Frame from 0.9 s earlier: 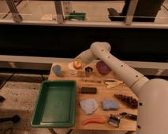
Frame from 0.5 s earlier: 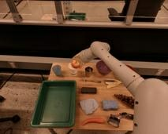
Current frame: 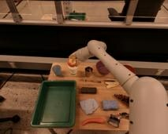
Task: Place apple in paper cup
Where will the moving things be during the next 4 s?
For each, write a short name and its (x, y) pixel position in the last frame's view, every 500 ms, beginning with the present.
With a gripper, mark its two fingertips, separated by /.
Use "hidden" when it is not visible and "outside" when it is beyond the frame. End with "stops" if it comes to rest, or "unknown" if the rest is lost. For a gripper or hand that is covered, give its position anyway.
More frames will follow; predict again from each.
red-yellow apple: (72, 62) (72, 62) (72, 62) (72, 61) (72, 61) (71, 62) (72, 63) (72, 64) (73, 66)
robot's right gripper: (72, 61)/(71, 60) (71, 61)/(70, 60) (71, 60)/(70, 59) (71, 60)/(71, 59) (71, 60)/(71, 59) (71, 62)/(69, 57) (75, 65)/(67, 53) stops

